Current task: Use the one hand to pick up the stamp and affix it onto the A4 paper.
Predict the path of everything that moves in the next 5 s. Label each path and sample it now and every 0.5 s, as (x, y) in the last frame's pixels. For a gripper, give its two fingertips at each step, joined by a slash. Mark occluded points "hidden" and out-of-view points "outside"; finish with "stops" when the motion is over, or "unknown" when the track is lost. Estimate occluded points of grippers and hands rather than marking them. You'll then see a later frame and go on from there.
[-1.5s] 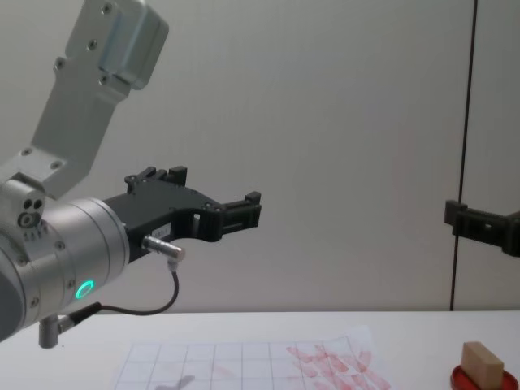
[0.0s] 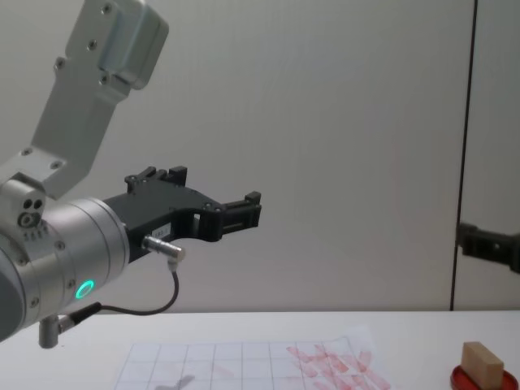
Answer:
wooden block stamp: (482, 365) (482, 365) (482, 365) (483, 364) (480, 365) (477, 369) (482, 375) (469, 342) (449, 292) (410, 299) (387, 336)
round red ink pad: (484, 380) (484, 380) (484, 380) (484, 380) (484, 380) (482, 380) (486, 384) (476, 377) (470, 375) stops
robot's right gripper: (453, 237)/outside (473, 287)/outside (463, 328)/outside (448, 368)/(503, 354) (454, 372)/(478, 365) (461, 377)/(475, 373) (466, 388)/(481, 387) (456, 372)/(471, 369) (430, 294)/(445, 291) (387, 299)/(401, 295) (366, 356)/(381, 351)

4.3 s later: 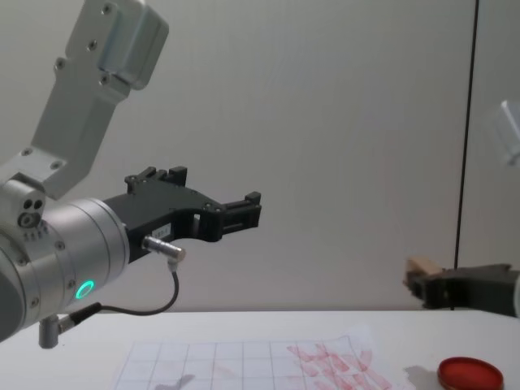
wooden block stamp: (426, 280) (387, 326) (386, 350) (386, 375) (386, 388) (387, 388) (383, 343) (417, 308) (462, 302) (491, 328) (488, 350)
robot's right gripper: (406, 284)/(420, 281) (370, 335)/(384, 330) (368, 377)/(383, 371) outside outside outside (364, 355)/(379, 351) (388, 295)/(403, 293) (450, 305)/(466, 303) (475, 336)/(491, 334) (469, 353)/(486, 350)

